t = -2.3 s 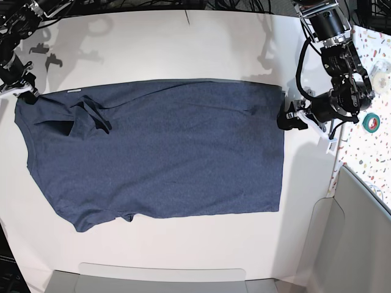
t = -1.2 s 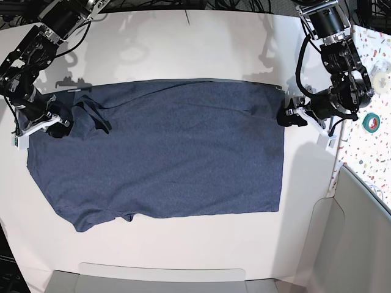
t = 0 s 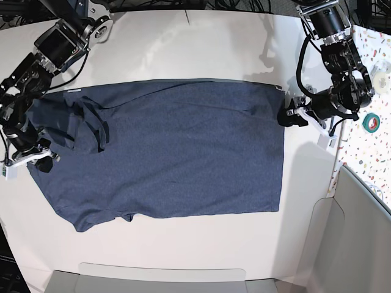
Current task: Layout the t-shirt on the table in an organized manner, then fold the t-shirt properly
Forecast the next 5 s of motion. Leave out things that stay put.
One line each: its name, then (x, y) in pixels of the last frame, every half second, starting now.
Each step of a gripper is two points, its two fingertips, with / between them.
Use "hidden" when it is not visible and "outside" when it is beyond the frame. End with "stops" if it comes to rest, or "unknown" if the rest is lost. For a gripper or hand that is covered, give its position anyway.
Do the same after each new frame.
dark blue t-shirt: (155, 150) (155, 150) (155, 150) (155, 150) (154, 149) (153, 138) (153, 128) (153, 128) (153, 128) (151, 121) (148, 111)
robot's left gripper: (286, 120)/(278, 121) (274, 128)/(272, 128) (252, 113)/(251, 113) (262, 102)/(261, 102) (263, 94)/(262, 93) (266, 80)/(265, 80) (267, 62)/(266, 61) (267, 61)/(266, 61) (267, 61)/(266, 61) (266, 56)/(265, 56) (264, 44)/(263, 44)
robot's right gripper: (51, 165)/(51, 165) (36, 160)/(36, 159) (43, 123)/(43, 123) (46, 113)/(46, 113) (46, 104)/(46, 104) (39, 84)/(39, 84) (36, 64)/(36, 63) (35, 95)/(35, 95) (42, 76)/(42, 76) (42, 62)/(41, 62) (40, 45)/(40, 45)

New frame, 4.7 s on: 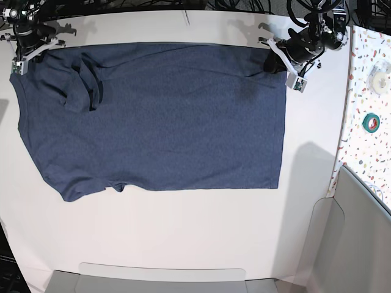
dark blue t-shirt: (150, 117) (147, 107) (148, 98) (152, 96) stops
robot's left gripper: (266, 51)/(265, 51) (262, 37)/(261, 37) (260, 22)/(259, 22) (263, 24)/(262, 24) (281, 51)/(276, 49) (318, 119)/(309, 119) (301, 134)/(298, 140) (290, 142)/(285, 147) (277, 146)/(273, 150) (275, 145)/(275, 146) (275, 145)/(275, 146)
robot's right gripper: (42, 54)/(41, 54) (40, 46)/(40, 46) (39, 51)/(39, 51) (30, 60)/(30, 60) (12, 91)/(12, 91) (9, 115)/(8, 115) (25, 134)/(22, 132) (24, 136)/(21, 135) (24, 139)/(20, 138) (29, 161)/(26, 159) (48, 170)/(37, 164)

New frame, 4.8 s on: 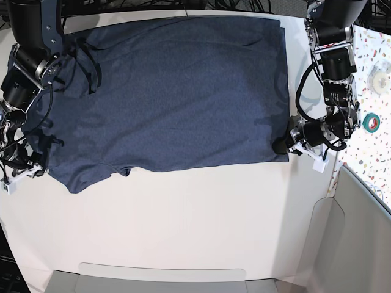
dark blue t-shirt: (153, 96) (153, 96) (153, 96) (153, 95) (153, 94) (152, 91) (152, 89) (151, 83) (150, 78) (149, 73) (146, 70)
robot's left gripper: (275, 145)/(275, 146) (276, 143)/(276, 144) (276, 143)/(276, 143) (276, 143)/(276, 143) (277, 145)/(276, 146) (276, 142)/(275, 142) (275, 133)/(275, 133) (272, 116)/(271, 116) (283, 117)/(283, 116) (280, 106)/(279, 106) (282, 97)/(275, 96)
robot's right gripper: (47, 168)/(39, 164) (46, 166)/(36, 159) (59, 171)/(49, 165) (64, 168)/(64, 168) (57, 166)/(56, 166) (51, 166)/(50, 166) (30, 144)/(29, 144) (31, 123)/(30, 123) (18, 113)/(17, 113) (27, 101)/(26, 101) (27, 100)/(20, 100)

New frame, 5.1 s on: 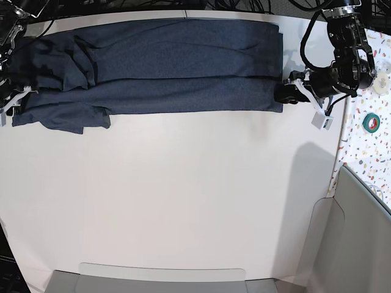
robot's right gripper: (20, 111)/(13, 111) (47, 145)/(39, 146) (61, 135)/(53, 137) (76, 127)/(69, 130) (75, 128)/(74, 128) (59, 133)/(59, 133) (70, 135)/(58, 137) (92, 133)/(81, 137) (92, 133)/(80, 137) (101, 147)/(89, 151) (85, 125)/(73, 131)

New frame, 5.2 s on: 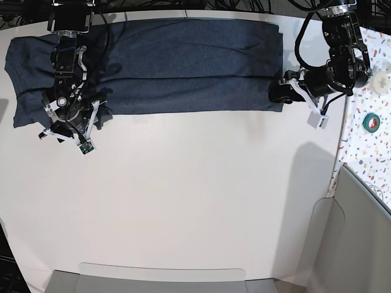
robot's right gripper: (83, 122)/(72, 128) (86, 122)/(74, 128) (97, 122)/(84, 127) (89, 124)/(78, 129) (92, 127)/(80, 132) (85, 118)/(73, 123) (81, 116)/(69, 120) (77, 117)/(77, 118) (64, 120)/(56, 122) (77, 109)/(64, 112) (81, 112)/(69, 114)

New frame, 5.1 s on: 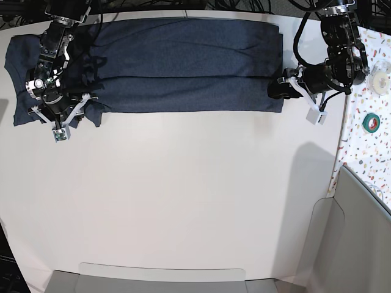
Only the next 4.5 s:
robot's right gripper: (81, 112)/(69, 114) (76, 118)/(64, 119) (75, 124)/(63, 125) (80, 117)/(62, 119) (84, 119)/(73, 119) (81, 119)/(80, 119) (68, 120)/(67, 120) (88, 74)/(87, 75) (91, 71)/(90, 71) (91, 68)/(82, 71)

